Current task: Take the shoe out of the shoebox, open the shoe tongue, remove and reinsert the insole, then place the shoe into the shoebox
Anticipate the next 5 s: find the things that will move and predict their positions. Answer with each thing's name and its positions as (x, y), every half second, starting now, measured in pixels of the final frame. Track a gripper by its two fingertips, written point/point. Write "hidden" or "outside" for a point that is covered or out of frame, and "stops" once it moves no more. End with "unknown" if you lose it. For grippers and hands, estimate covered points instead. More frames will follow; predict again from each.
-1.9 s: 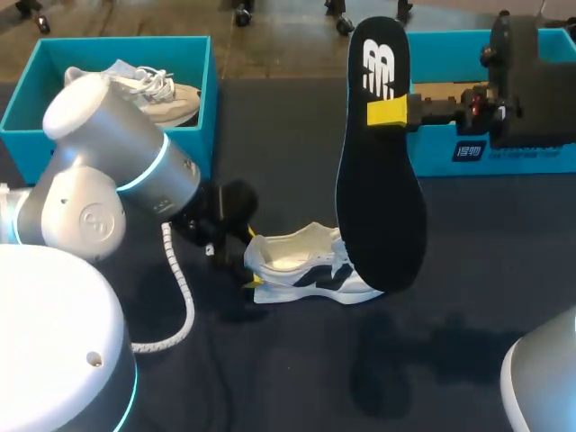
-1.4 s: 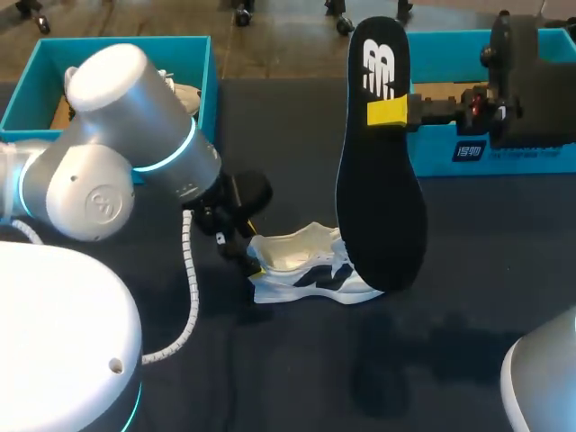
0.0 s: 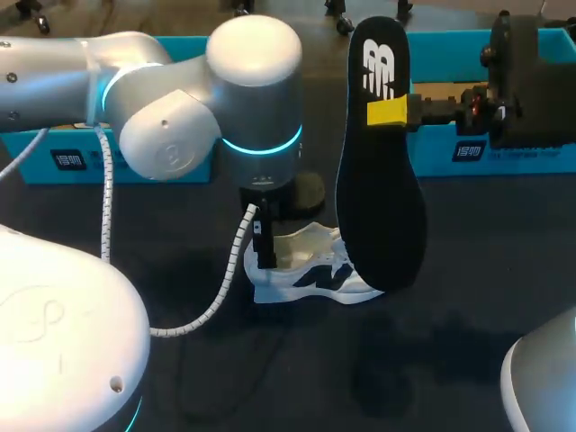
white sneaker: (321, 266) (321, 266) (321, 266) (321, 266) (321, 266) (321, 266) (321, 266) (324, 270) (323, 263) (312, 267) (300, 271)
robot's left gripper: (266, 224)/(268, 266) (269, 225)/(271, 267) (272, 222)/(274, 264) (287, 195)/(287, 236) (299, 203)/(298, 238) (301, 215)/(300, 250) (309, 230)/(308, 256) (311, 252)/(311, 254) (307, 241)/(306, 243) (304, 239)/(302, 240) (301, 241)/(298, 242)

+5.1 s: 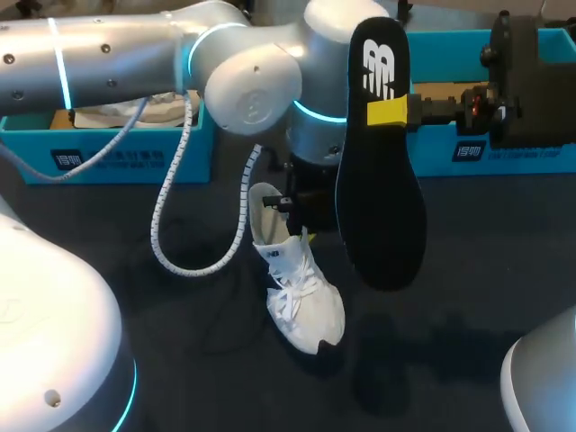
white sneaker: (298, 272) (303, 267) (311, 272) stops
black and blue insole: (380, 160) (380, 160) (380, 160) (396, 147) (424, 126) (452, 105) (456, 94) (441, 93) (403, 97) (377, 96) (338, 99)
robot's left gripper: (300, 242)/(297, 242) (308, 240)/(305, 240) (318, 249)/(315, 249) (344, 239)/(320, 235) (359, 188)/(310, 190) (342, 157)/(289, 164) (322, 124)/(271, 139) (292, 98)/(250, 122) (269, 90)/(244, 124) (265, 91)/(246, 127) (275, 91)/(265, 130)
robot's right gripper: (367, 117)/(367, 118) (368, 117)/(368, 118) (367, 117)/(368, 118) (368, 117)/(368, 117) (412, 68)/(412, 69) (465, 33)/(465, 34) (441, 41)/(441, 42) (444, 32)/(444, 34) (403, 50)/(403, 52) (382, 46)/(382, 48) (342, 59)/(342, 61)

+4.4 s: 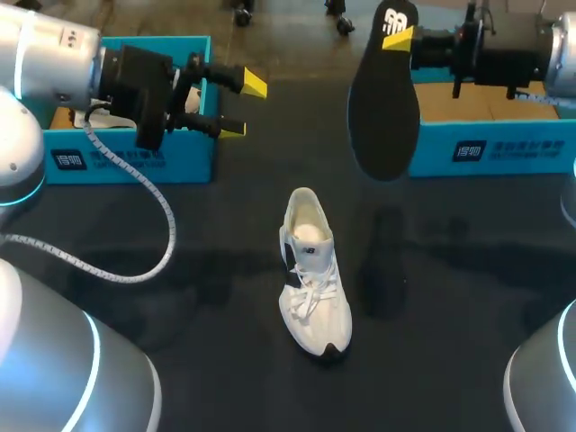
black and blue insole: (385, 95) (346, 98) (309, 102) (287, 104) (279, 101) (273, 104) (268, 107) (265, 107) (265, 101) (266, 104) (267, 122)
robot's left gripper: (265, 93)/(246, 128) (273, 91)/(262, 129) (288, 87)/(283, 126) (292, 104)/(292, 112) (282, 103)/(282, 106) (271, 113)/(271, 116) (270, 112)/(270, 116) (268, 107)/(268, 112) (268, 93)/(268, 98) (269, 89)/(269, 92) (269, 101)/(269, 103)
robot's right gripper: (383, 47)/(383, 48) (352, 59)/(352, 60) (306, 59)/(307, 61) (287, 63)/(287, 65) (296, 59)/(300, 87) (340, 59)/(343, 104) (358, 58)/(361, 103) stops

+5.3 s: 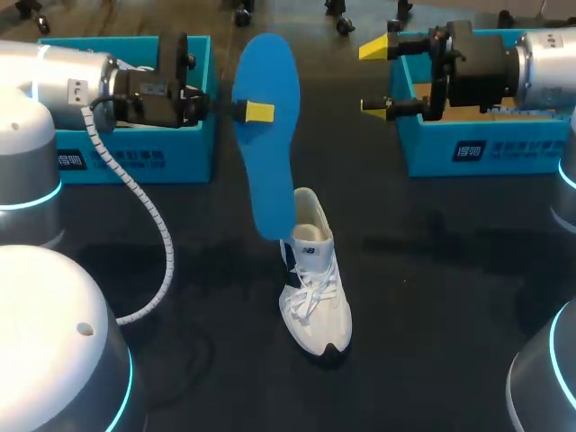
black and blue insole: (267, 132) (277, 148) (283, 155) (291, 154) (299, 154) stops
robot's left gripper: (273, 112)/(273, 112) (282, 119)/(282, 118) (285, 121)/(284, 118) (290, 125)/(289, 122) (303, 120)/(302, 117) stops
robot's right gripper: (359, 58)/(361, 103) (358, 60)/(361, 105) (358, 68)/(368, 109) (345, 57)/(366, 97) (319, 52)/(353, 87) (295, 55)/(343, 85) (292, 73)/(351, 93) (283, 89)/(345, 96) (277, 90)/(340, 91) stops

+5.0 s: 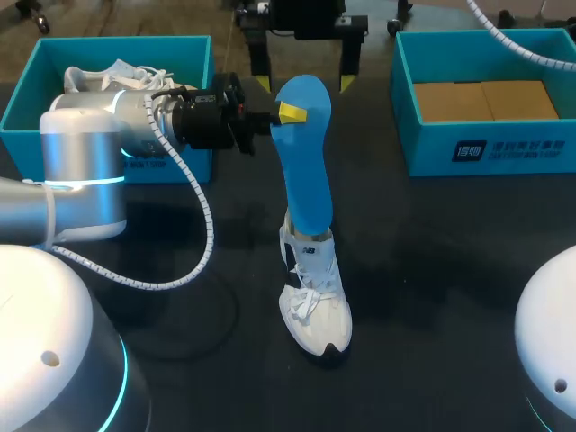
robot's right gripper: (273, 90)/(337, 89) (273, 90)/(337, 89) (274, 83)/(339, 81) (307, 76)/(371, 79) (327, 80)/(385, 91) (348, 91)/(400, 111) (362, 96)/(402, 125) (376, 112)/(405, 143) (369, 86)/(396, 119) (372, 95)/(388, 131) (375, 111)/(382, 147)

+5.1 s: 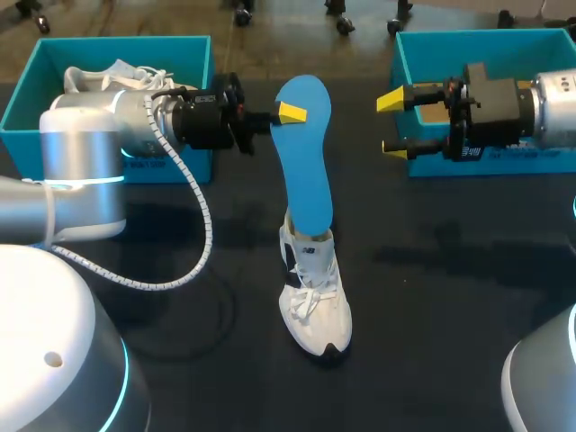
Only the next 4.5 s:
black and blue insole: (303, 153) (303, 153) (299, 131) (294, 101) (291, 80) (291, 77) (289, 77) (282, 85) stops
robot's left gripper: (306, 119)/(306, 117) (306, 119)/(306, 117) (307, 116)/(306, 114) (299, 83)/(298, 82) (292, 65)/(292, 66) (292, 65)/(291, 67) (294, 77)/(293, 81) (287, 87)/(286, 91) (285, 88)/(284, 92) (285, 93)/(284, 96)
robot's right gripper: (377, 110)/(382, 146) (391, 108)/(394, 144) (395, 108)/(399, 145) stops

